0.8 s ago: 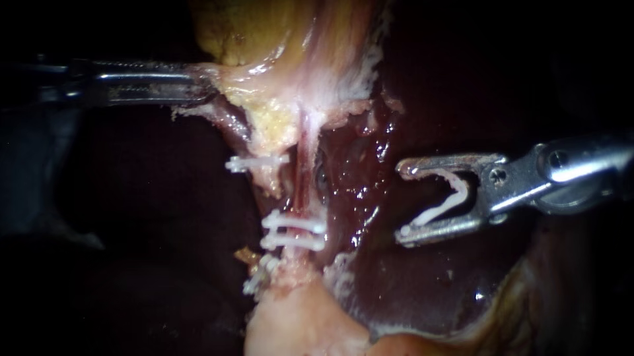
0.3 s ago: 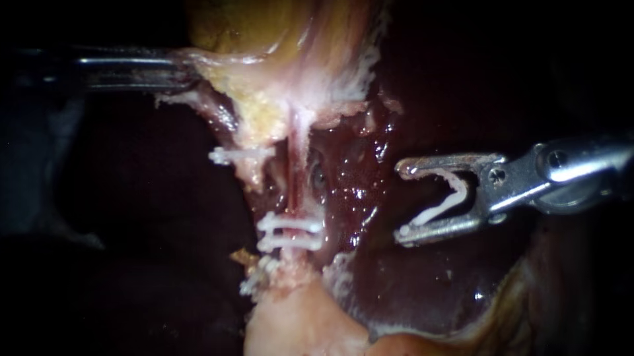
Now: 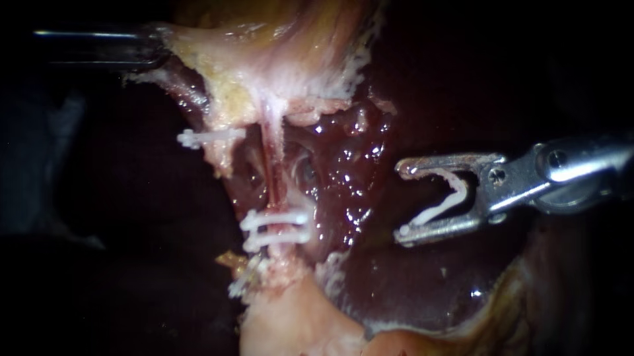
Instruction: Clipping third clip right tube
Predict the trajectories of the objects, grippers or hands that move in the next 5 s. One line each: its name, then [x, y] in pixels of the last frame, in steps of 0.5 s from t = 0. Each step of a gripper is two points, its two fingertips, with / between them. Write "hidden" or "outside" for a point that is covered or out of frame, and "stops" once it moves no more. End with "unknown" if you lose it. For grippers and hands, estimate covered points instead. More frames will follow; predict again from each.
white surgical clip: [441, 198] [417, 197] [364, 186] [334, 180] [304, 173] [280, 169] [278, 173] [280, 182] [279, 182] [276, 176] [273, 170]
right gripper: [397, 168]/[395, 237] [375, 168]/[371, 235] [327, 163]/[320, 219] [296, 159]/[288, 212] [265, 154]/[256, 205] [238, 150]/[230, 201] [230, 151]/[227, 209] [229, 160]/[228, 219] [227, 164]/[227, 214] [225, 166]/[224, 199] [222, 168]/[221, 184]

